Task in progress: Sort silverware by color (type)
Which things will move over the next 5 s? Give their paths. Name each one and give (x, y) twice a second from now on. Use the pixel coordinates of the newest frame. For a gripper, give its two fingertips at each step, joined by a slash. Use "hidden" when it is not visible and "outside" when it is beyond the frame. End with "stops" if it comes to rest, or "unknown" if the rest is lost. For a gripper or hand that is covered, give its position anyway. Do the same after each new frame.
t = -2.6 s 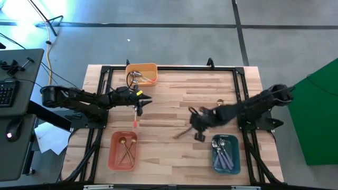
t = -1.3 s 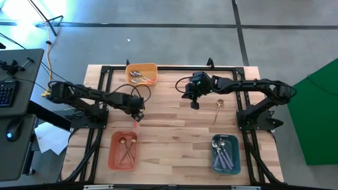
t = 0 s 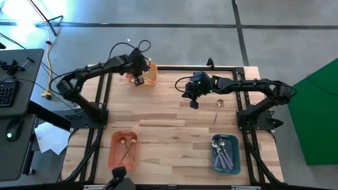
gold spoon: (218, 111) (218, 111) (218, 111) (218, 111) (219, 111) (210, 103) (187, 95) (182, 92) (181, 91) (180, 90) (169, 94)
robot's left gripper: (140, 72)/(140, 72) (142, 75)/(142, 75) (147, 73)/(148, 75) (152, 75)/(153, 77) (147, 85)/(148, 86) (150, 93)/(150, 95) (155, 93)/(156, 98) (175, 90)/(175, 96) (183, 89)/(182, 96) (185, 93)/(185, 94) (175, 93)/(175, 93)
robot's right gripper: (182, 96)/(182, 96) (182, 96)/(182, 96) (187, 92)/(187, 92) (211, 103)/(211, 103) (218, 110)/(222, 109) (205, 105)/(205, 105) (186, 93)/(186, 93) (182, 92)/(182, 92) (180, 91)/(180, 91) (181, 90)/(181, 90) (186, 81)/(188, 77)

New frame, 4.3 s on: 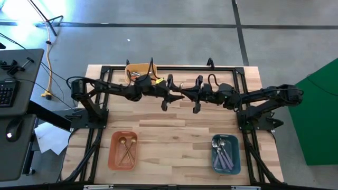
gold spoon: (181, 91) (179, 88) (154, 103) (137, 125) (123, 145) (124, 149) stops
robot's left gripper: (186, 91)/(185, 96) (182, 91)/(182, 92) (155, 105)/(155, 105) (137, 132)/(137, 132) (123, 148)/(123, 148) (122, 149)/(123, 150) (124, 147)/(126, 149) (152, 120)/(152, 120) (160, 103)/(160, 103) (151, 101)/(151, 101) (142, 98)/(142, 98)
robot's right gripper: (181, 90)/(181, 90) (181, 87)/(182, 84) (191, 80)/(192, 78) (192, 87)/(192, 87) (191, 90)/(191, 90) (191, 91)/(191, 91) (191, 92)/(191, 92) (194, 98)/(194, 98) (202, 97)/(202, 97) (208, 97)/(208, 97) (212, 97)/(212, 97)

